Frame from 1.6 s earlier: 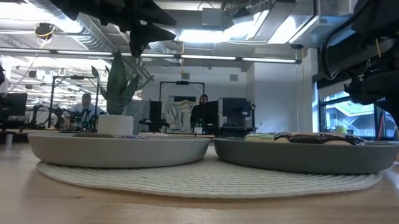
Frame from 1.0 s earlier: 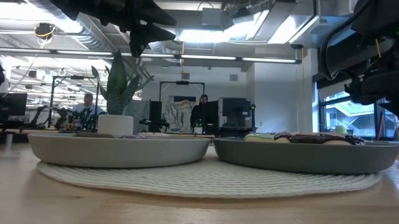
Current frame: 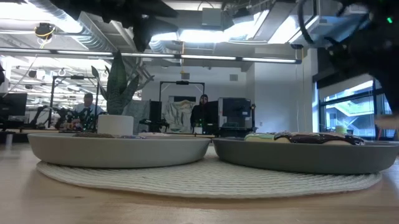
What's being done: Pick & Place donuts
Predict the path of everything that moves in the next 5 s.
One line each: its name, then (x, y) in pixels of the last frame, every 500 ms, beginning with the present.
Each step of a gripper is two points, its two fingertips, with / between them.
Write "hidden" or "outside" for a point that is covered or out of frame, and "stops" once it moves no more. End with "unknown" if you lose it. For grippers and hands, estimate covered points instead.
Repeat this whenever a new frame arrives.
chocolate donut with sprinkles: (393, 121) (303, 75) (214, 29) (210, 26) (207, 23) (207, 22) (206, 22) (203, 22) (201, 21) (198, 21) (184, 52)
robot's left gripper: (178, 28)/(177, 15) (184, 34)/(185, 27) (201, 17)/(203, 9) (199, 21)/(202, 13) (198, 22)/(202, 13) (197, 25)/(203, 10) (194, 27)/(202, 14) (194, 26)/(202, 12) (195, 24)/(202, 12) (197, 21)/(199, 17) (195, 29)/(196, 26)
robot's right gripper: outside (267, 36)/(269, 39) (217, 32)/(219, 34) (210, 25)/(212, 28) (209, 23)/(211, 26) (211, 25)/(213, 28) (208, 22)/(210, 25) (205, 24)/(207, 27) (204, 22)/(206, 25) (203, 21)/(205, 24) (214, 12)/(219, 23)

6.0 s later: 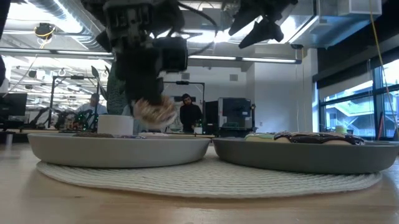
chocolate donut with sprinkles: (155, 113) (148, 132) (154, 135) (155, 136) (155, 137) (155, 139) stops
robot's left gripper: (158, 110)/(158, 106) (151, 134)/(151, 130) (157, 137)/(157, 133) (159, 140)/(159, 131) (161, 141)/(162, 127) (164, 129)/(165, 113) (150, 85)/(151, 69) (38, 70)/(38, 54) outside outside outside
robot's right gripper: (230, 36)/(240, 48) (232, 38)/(242, 50) (233, 39)/(243, 51) (233, 39)/(243, 51) (233, 39)/(243, 51) (234, 40)/(243, 51) (235, 41)/(243, 51) (226, 33)/(235, 43) (224, 30)/(233, 41) stops

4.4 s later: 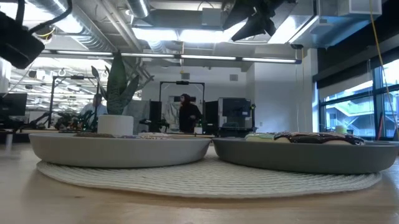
blue frosted donut: hidden hidden hidden hidden hidden hidden (50, 68) (111, 40) (172, 11) (178, 7) (178, 6)
robot's left gripper: outside outside outside outside outside outside (52, 84)/(54, 78) (149, 25)/(154, 20) (167, 12)/(171, 8) (170, 7)/(174, 3) (170, 8)/(173, 4)
robot's right gripper: (224, 30)/(233, 40) (224, 30)/(233, 40) (224, 30)/(233, 40) (224, 30)/(233, 40) (224, 30)/(233, 40) (224, 30)/(233, 40) (219, 25)/(228, 36) outside outside outside/(200, 3) outside/(194, 4)

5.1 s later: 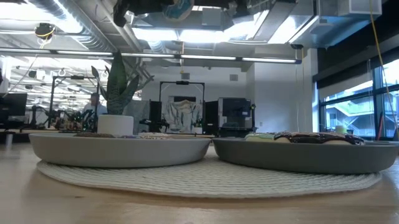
blue frosted donut: (178, 6) (191, 8) (204, 9) (216, 11) (271, 33) (306, 77) (317, 95) (319, 100) (317, 103) (317, 115) (320, 120)
robot's left gripper: (170, 8)/(173, 3) (170, 7)/(174, 3) (168, 5)/outside outside outside outside outside outside outside outside (147, 1)/outside
robot's right gripper: outside/(193, 3) outside/(191, 1) outside (224, 2)/(225, 4) (310, 23)/(310, 28) (320, 71)/(320, 75) (322, 80)/(322, 85) (325, 83)/(325, 88) (322, 86)/(323, 91) (323, 105)/(324, 109) (323, 108)/(325, 121)

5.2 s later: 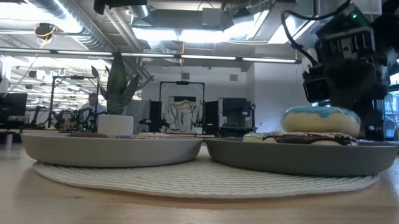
blue frosted donut: (320, 123) (324, 125) (327, 128) stops
golden plain donut: hidden hidden hidden hidden hidden hidden hidden hidden (264, 44) (251, 39) (229, 32)
robot's left gripper: (147, 1)/outside (147, 1)/outside (146, 2)/outside (146, 3)/outside (151, 9)/outside (157, 13)/outside (158, 13)/outside (158, 13)/outside (173, 16)/(176, 2) (187, 27)/(187, 22) (203, 24)/(199, 20)
robot's right gripper: (330, 115)/(335, 133) (344, 128)/(350, 145) (364, 83)/(376, 93) outside outside outside outside outside (308, 60)/(311, 69) (235, 40)/(237, 50) (211, 36)/(213, 45)

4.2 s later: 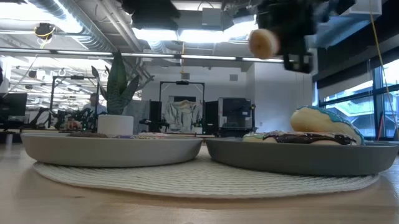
golden plain donut: (264, 44) (242, 36) (220, 29) (207, 24) (205, 25) (205, 26) (205, 26) (200, 29) (174, 33) (151, 16) (138, 38)
robot's left gripper: (178, 27)/(180, 16) (199, 26)/(196, 23) (201, 24)/(197, 19) (203, 21)/(199, 18) (202, 22)/(200, 21) (200, 23)/(199, 22) (200, 23)/(199, 23) (195, 26)/(195, 26) (171, 33)/(170, 32) (142, 13)/(140, 11) (129, 22)/(127, 20)
robot's right gripper: (263, 49)/(265, 58) (220, 27)/(221, 37) (206, 30)/(208, 39) (205, 28)/(206, 37) (204, 28)/(206, 37) (204, 30)/(205, 38) (201, 29)/(204, 42) (210, 18)/(215, 46) (219, 30)/(226, 50) (223, 38)/(232, 56) (233, 47)/(241, 62)

